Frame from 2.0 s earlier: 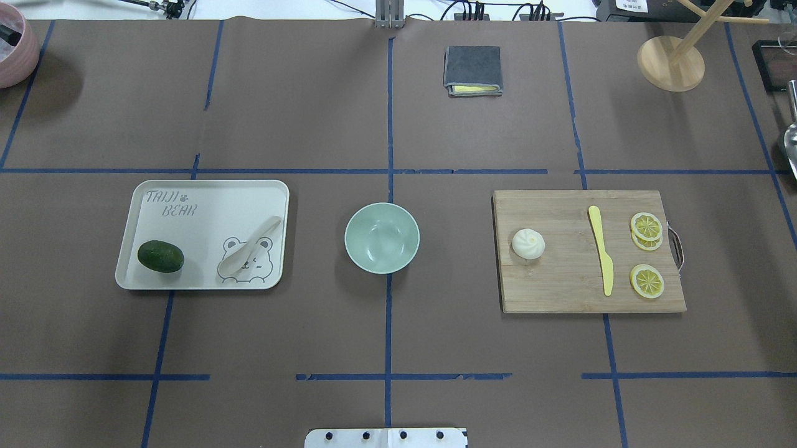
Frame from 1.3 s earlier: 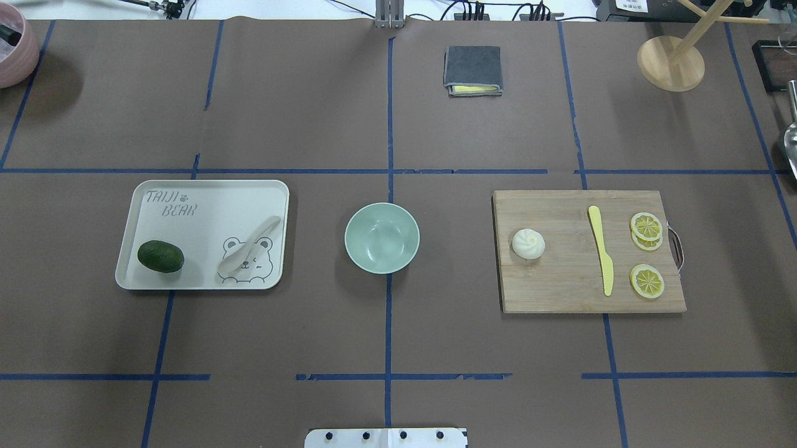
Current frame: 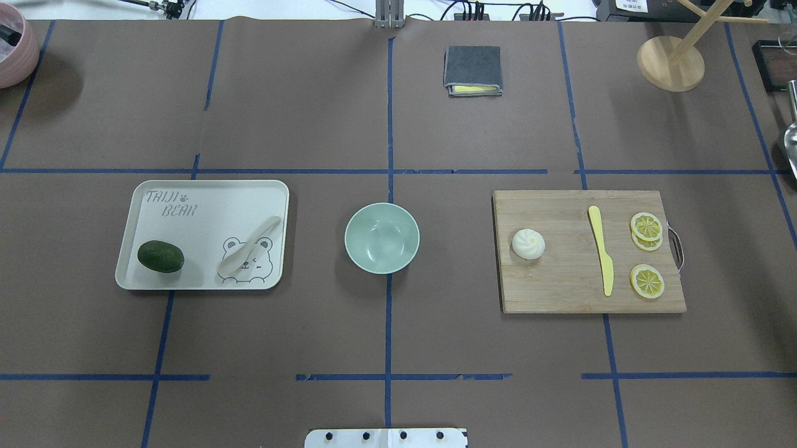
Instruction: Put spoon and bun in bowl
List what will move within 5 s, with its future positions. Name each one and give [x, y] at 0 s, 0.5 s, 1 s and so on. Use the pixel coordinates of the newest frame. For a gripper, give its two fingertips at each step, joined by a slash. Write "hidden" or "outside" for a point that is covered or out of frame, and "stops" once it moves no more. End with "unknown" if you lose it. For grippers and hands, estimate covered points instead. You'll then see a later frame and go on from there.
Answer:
white ceramic spoon: [247, 249] [247, 249] [247, 249] [247, 249] [247, 249] [247, 249] [247, 249] [247, 249] [247, 248] [248, 241] [278, 216]
robot's left gripper: outside [25, 72]/[52, 104] [143, 112]/[175, 140] [206, 164]/[242, 189] [238, 208]/[271, 227] [247, 223]/[275, 239] [255, 230]/[275, 241] [256, 232]/[271, 241] [258, 233]/[269, 240] [261, 230]/[268, 234] [275, 195]/[283, 197]

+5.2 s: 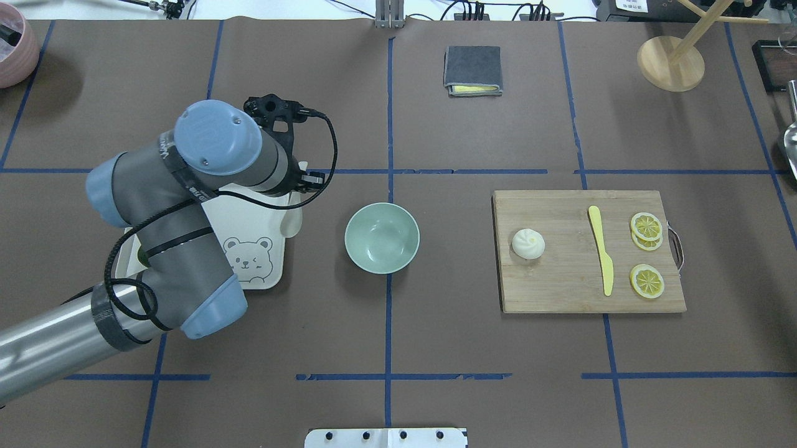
white ceramic spoon: [294, 203] [360, 227] [372, 229] stops
robot's left gripper: [298, 188]/[306, 189] [357, 212]/[365, 211] [368, 225]/[377, 224] [343, 224]/[384, 225] [260, 164]/[307, 180] [70, 84]/[112, 113] outside outside stops
robot's right gripper: outside outside outside outside outside outside [702, 152]/[748, 143] [604, 184]/[653, 176] [550, 215]/[595, 204] [510, 235]/[554, 224] [508, 244]/[548, 234]

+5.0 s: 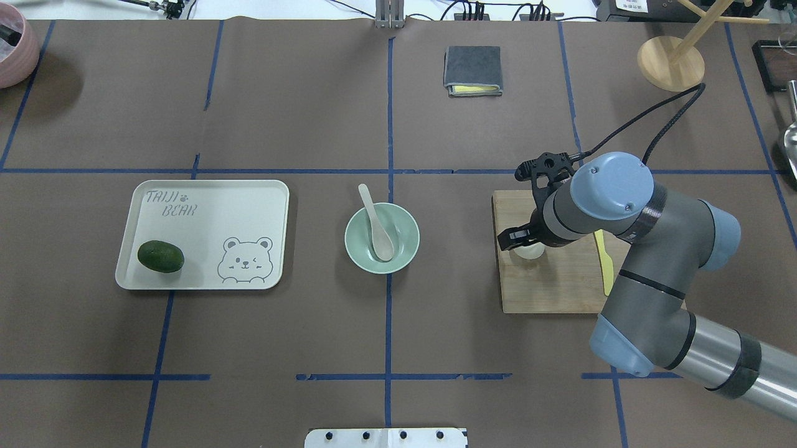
white steamed bun: [528, 244] [527, 245] [486, 235] [437, 232] [389, 233] stops
robot's right gripper: [508, 244]/[549, 234] [515, 243]/[534, 239] [491, 233]/[497, 232] [414, 215]/[418, 215] [384, 226]/[390, 226] [366, 221]/[408, 221] [426, 163]/[474, 160] [577, 121]/[619, 109] [762, 119]/outside outside outside

